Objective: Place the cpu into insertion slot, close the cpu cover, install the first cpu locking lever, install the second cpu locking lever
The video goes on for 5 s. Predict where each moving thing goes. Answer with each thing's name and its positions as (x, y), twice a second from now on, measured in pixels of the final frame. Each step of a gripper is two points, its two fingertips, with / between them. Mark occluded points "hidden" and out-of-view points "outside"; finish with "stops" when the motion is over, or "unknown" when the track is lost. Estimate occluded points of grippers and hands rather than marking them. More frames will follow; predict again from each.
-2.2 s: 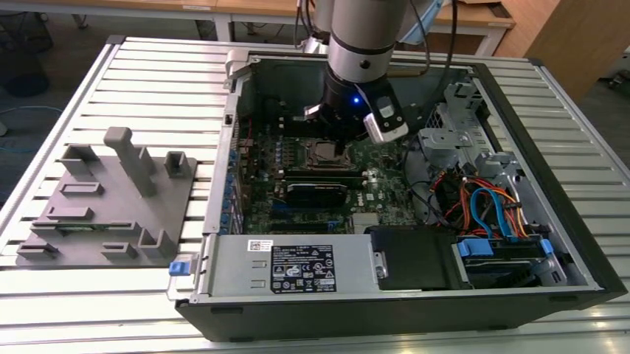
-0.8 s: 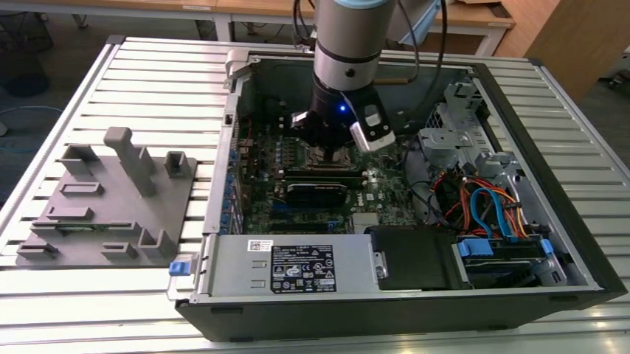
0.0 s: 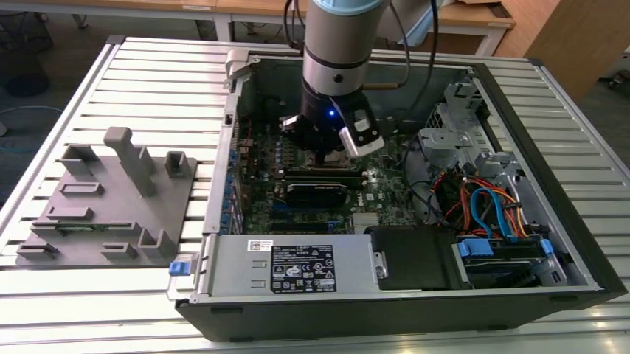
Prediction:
gripper: (320, 170)/(319, 170) (318, 171)/(317, 171) (317, 173)/(316, 173) (315, 173)/(315, 173) (314, 175)/(314, 175) (312, 176)/(312, 176) (310, 178)/(310, 178) stops

